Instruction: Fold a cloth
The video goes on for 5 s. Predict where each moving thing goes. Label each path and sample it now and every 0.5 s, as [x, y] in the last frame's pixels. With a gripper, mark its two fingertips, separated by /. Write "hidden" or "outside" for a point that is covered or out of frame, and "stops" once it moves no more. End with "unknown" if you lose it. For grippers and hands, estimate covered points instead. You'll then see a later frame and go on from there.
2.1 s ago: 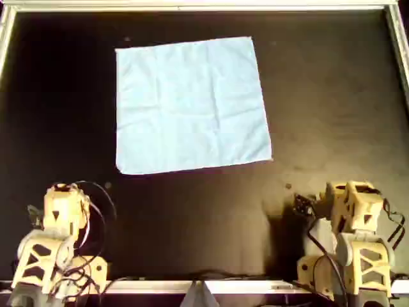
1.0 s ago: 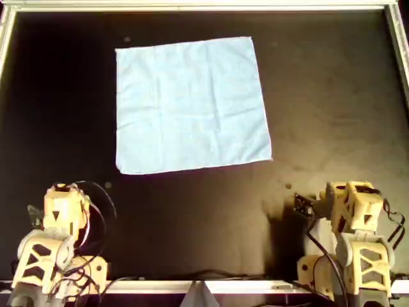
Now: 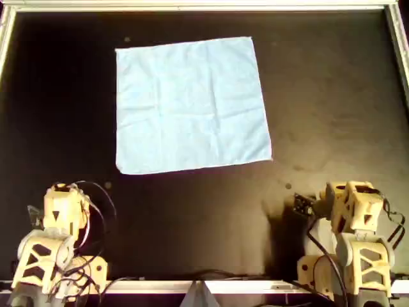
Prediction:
left gripper: [82, 198]/[84, 198] [81, 194]/[84, 194] [81, 191]/[84, 191] [104, 184]/[108, 186] [113, 167]/[118, 177] [116, 167]/[122, 177] [119, 160]/[125, 169] [120, 159]/[126, 168] [125, 155]/[129, 161] [125, 158]/[127, 160] [123, 160]/[125, 161]
right gripper: [324, 195]/[327, 194] [334, 157]/[337, 155] [300, 159]/[303, 156] [295, 164]/[300, 156] [284, 172]/[287, 162] [267, 167]/[270, 158] [260, 160]/[260, 150] [256, 155]/[257, 145] [255, 151]/[256, 143] [257, 150]/[258, 147] [262, 152]/[263, 150]

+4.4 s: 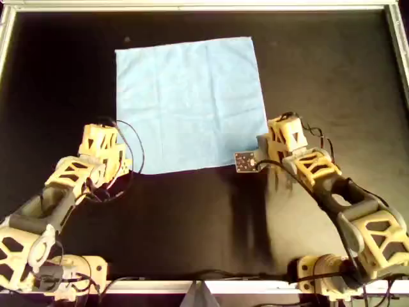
light blue cloth: [190, 107] [193, 111] [195, 115] [195, 111] [195, 102] [194, 96] [194, 93] stops
left gripper: [126, 157]/[128, 159] [123, 159]/[125, 161] [121, 161]/[122, 163] [126, 138]/[128, 140] [132, 108]/[134, 110] [128, 91]/[129, 93] [125, 82]/[127, 84] [120, 80]/[122, 82] [117, 77]/[122, 84] [106, 75]/[114, 84] [90, 82]/[100, 94]
right gripper: [256, 149]/[257, 146] [261, 152]/[262, 149] [266, 154]/[267, 152] [261, 133]/[262, 130] [257, 100]/[258, 97] [253, 80]/[254, 77] [249, 72]/[251, 70] [248, 69]/[249, 66] [249, 68]/[253, 61] [261, 57]/[266, 48] [284, 57]/[291, 46]

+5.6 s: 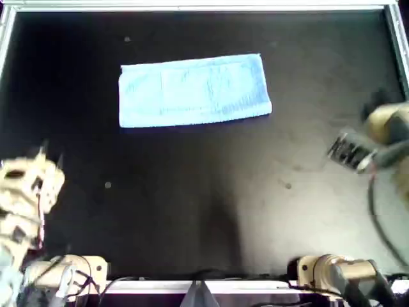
left gripper: [45, 142]/[61, 155] [77, 135]/[89, 146] [89, 152]/[100, 164] [100, 165]/[110, 179] [113, 147]/[120, 160] [124, 134]/[130, 148] [128, 123]/[134, 137] [132, 108]/[138, 123] [135, 106]/[139, 118] [136, 110]/[138, 114] [136, 111]/[138, 114]
right gripper: [364, 109]/[381, 91] [328, 131]/[337, 120] [327, 152]/[334, 143] [305, 155]/[311, 145] [275, 142]/[280, 133] [269, 134]/[272, 124] [264, 128]/[268, 118] [260, 117]/[263, 106] [257, 109]/[259, 101] [259, 107]/[259, 104] [260, 107]/[261, 104]

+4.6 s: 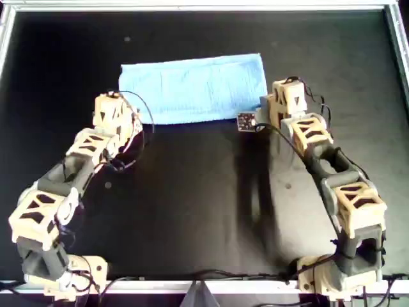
light blue cloth: [194, 90] [195, 91] [197, 106] [200, 124] [200, 134] [199, 144] [199, 148] stops
left gripper: [136, 111]/[138, 113] [136, 111]/[138, 114] [132, 126]/[134, 128] [127, 142]/[129, 145] [126, 154]/[128, 157] [124, 166]/[126, 168] [117, 165]/[121, 171] [108, 160]/[116, 172] [74, 144]/[86, 156] stops
right gripper: [259, 107]/[259, 104] [260, 107]/[261, 104] [269, 121]/[270, 118] [278, 138]/[278, 135] [280, 151]/[281, 148] [282, 164]/[283, 161] [289, 162]/[291, 156] [297, 156]/[300, 146] [294, 167]/[297, 157] [287, 175]/[291, 164] [278, 178]/[281, 166]

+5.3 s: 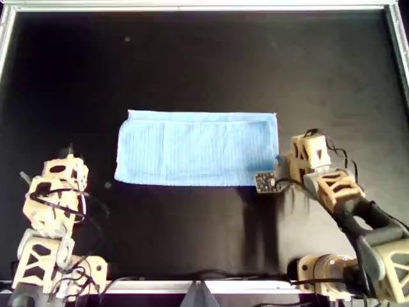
light blue cloth: [199, 149] [197, 150] [197, 150] [197, 150] [197, 150] [197, 150] [200, 151] [205, 151] [197, 150] [180, 148] [172, 150]
right gripper: [275, 168]/[277, 157] [265, 177]/[267, 166] [278, 180]/[280, 166] [270, 177]/[273, 164] [262, 175]/[266, 162] [258, 171]/[260, 166] [262, 167]/[263, 164] [255, 153]/[256, 151] [219, 145]/[220, 143] [166, 143]/[166, 140] [144, 156]/[145, 153]

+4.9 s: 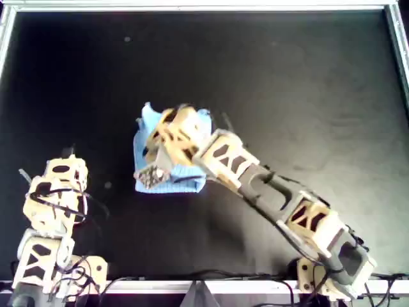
left gripper: [73, 143]/[84, 155] [73, 143]/[84, 155] [73, 143]/[84, 155] [73, 143]/[84, 155] [73, 143]/[84, 155] [75, 145]/[83, 155] [78, 150]/[82, 154] [79, 156]/[82, 158] [79, 177]/[82, 178] [81, 195]/[83, 195] [81, 198]/[84, 198]
right gripper: [144, 153]/[145, 151] [144, 164]/[144, 161] [147, 164]/[144, 154] [237, 140]/[238, 129] [314, 138]/[319, 127] [332, 160]/[337, 153] [333, 159]/[337, 156] [335, 158]/[338, 157] [324, 183]/[326, 182] [321, 192]/[323, 191] [321, 193]/[323, 193]

